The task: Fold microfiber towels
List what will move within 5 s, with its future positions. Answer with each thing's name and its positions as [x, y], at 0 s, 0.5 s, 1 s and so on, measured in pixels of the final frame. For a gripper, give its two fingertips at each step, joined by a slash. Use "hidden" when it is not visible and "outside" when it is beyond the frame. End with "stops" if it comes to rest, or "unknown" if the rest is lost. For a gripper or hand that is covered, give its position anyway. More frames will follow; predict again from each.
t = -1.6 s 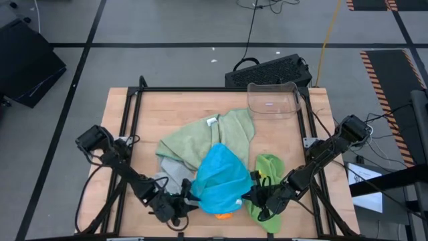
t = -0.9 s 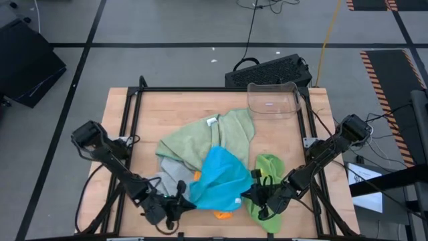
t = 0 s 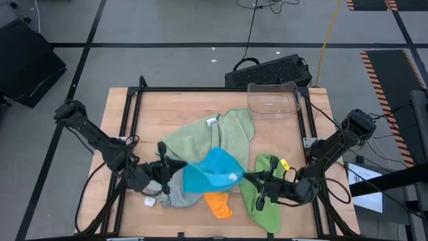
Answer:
robot's left gripper: [188, 165]/[188, 165] [191, 196]/[189, 201] [191, 196]/[188, 206] [198, 197]/[198, 199] [185, 163]/[185, 164] [189, 178]/[189, 181] [191, 181]/[190, 186] [182, 177]/[182, 178] [170, 159]/[170, 159] [186, 166]/[186, 167] [190, 195]/[188, 200]
robot's right gripper: [243, 174]/[243, 174] [237, 188]/[237, 188] [237, 189]/[237, 189] [237, 189]/[237, 189] [239, 193]/[239, 193] [240, 194]/[240, 194] [240, 194]/[240, 194] [240, 196]/[240, 196] [240, 170]/[240, 170] [236, 171]/[236, 171] [234, 182]/[234, 182]

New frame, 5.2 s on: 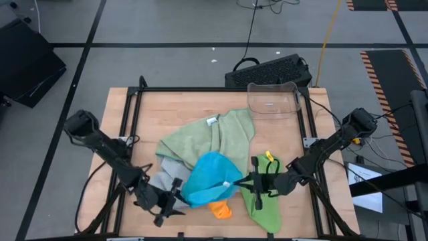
blue microfiber towel: [211, 179] [211, 179] [210, 179] [209, 178] [208, 178] [208, 178] [208, 178] [208, 178] [206, 172] [200, 158] [195, 144]
robot's left gripper: [190, 204]/[186, 214] [188, 195]/[187, 204] [185, 181]/[185, 181] [174, 155]/[175, 155] [172, 150]/[174, 155] [187, 149]/[188, 158] [198, 163]/[201, 171] [205, 171]/[207, 178] [208, 172]/[208, 174] [192, 182]/[192, 182] [165, 123]/[165, 123]
robot's right gripper: [234, 184]/[234, 184] [236, 186]/[236, 186] [238, 190]/[238, 190] [248, 203]/[248, 203] [245, 197]/[245, 197] [244, 191]/[244, 191] [244, 191]/[244, 191] [244, 191]/[244, 191] [243, 191]/[243, 191] [240, 188]/[240, 188] [229, 137]/[229, 137]

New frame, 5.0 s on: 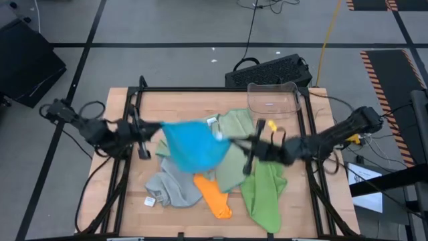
blue microfiber towel: [195, 144] [200, 146] [199, 125] [204, 137] [208, 161] [206, 159] stops
robot's left gripper: [165, 123]/[165, 123] [165, 130]/[165, 130] [165, 102]/[165, 102] [175, 142]/[175, 143] [183, 176]/[183, 176] [178, 148]/[178, 148] [181, 141]/[181, 142] [183, 139]/[183, 140] [183, 138]/[184, 139] [182, 138]/[186, 143] [185, 168]/[186, 176]
robot's right gripper: [229, 137]/[229, 137] [237, 124]/[237, 124] [236, 90]/[236, 90] [232, 144]/[232, 144] [235, 168]/[235, 168] [224, 155]/[224, 155] [226, 150]/[226, 150] [229, 143]/[229, 143] [230, 141]/[231, 139] [233, 140]/[237, 134] [231, 168]/[232, 161]

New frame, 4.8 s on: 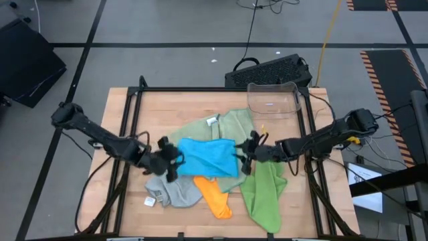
robot's left gripper: [183, 156]/[185, 163] [185, 170]/[186, 182] [187, 169]/[188, 175] [186, 174]/[187, 175] [185, 175]/[185, 176] [185, 176]/[185, 176] [181, 181]/[181, 181] [181, 182]/[181, 187] [176, 174]/[176, 181] [179, 176]/[177, 185] [178, 176]/[177, 180]
robot's right gripper: [232, 155]/[234, 148] [230, 177]/[231, 170] [232, 180]/[234, 171] [236, 183]/[237, 175] [236, 181]/[237, 174] [234, 178]/[234, 178] [237, 182]/[238, 182] [239, 186]/[239, 179] [232, 179]/[233, 170] [224, 177]/[226, 168] [212, 182]/[213, 173]

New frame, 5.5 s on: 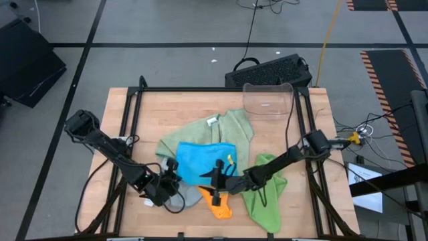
blue microfiber towel: [206, 164] [207, 164] [213, 164] [217, 164] [218, 164] [218, 164] [219, 165] [219, 164] stops
robot's left gripper: [182, 178]/[182, 178] [190, 175]/[190, 176] [199, 173]/[199, 173] [206, 176]/[206, 176] [210, 174]/[210, 174] [208, 180]/[208, 181] [208, 180]/[208, 180] [211, 176]/[211, 176] [220, 175]/[220, 175] [226, 175]/[226, 176] [230, 169]/[229, 175]
robot's right gripper: [198, 185]/[200, 176] [197, 181]/[198, 172] [198, 181]/[201, 173] [220, 168]/[221, 159] [222, 162]/[221, 151] [217, 161]/[214, 152] [213, 159]/[212, 156] [216, 151]/[216, 151] [226, 149]/[226, 149] [233, 153]/[231, 149] [237, 153]/[235, 147]

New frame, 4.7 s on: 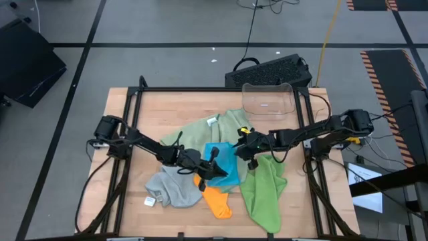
robot's left gripper: [228, 175]/[227, 175] [231, 165]/[229, 176] [219, 150]/[219, 160] [222, 141]/[221, 151] [222, 146]/[222, 151] [225, 151]/[224, 151] [226, 151]/[226, 151] [229, 149]/[229, 150] [230, 143]/[229, 149] [219, 163]/[218, 172] [214, 180]/[210, 190]
robot's right gripper: [234, 153]/[232, 147] [239, 156]/[238, 150] [237, 158]/[238, 152] [238, 157]/[239, 151] [240, 157]/[241, 151] [238, 156]/[238, 155] [234, 151]/[234, 151] [232, 149]/[232, 149] [239, 149]/[240, 145] [240, 165]/[241, 161] [237, 183]/[237, 175]

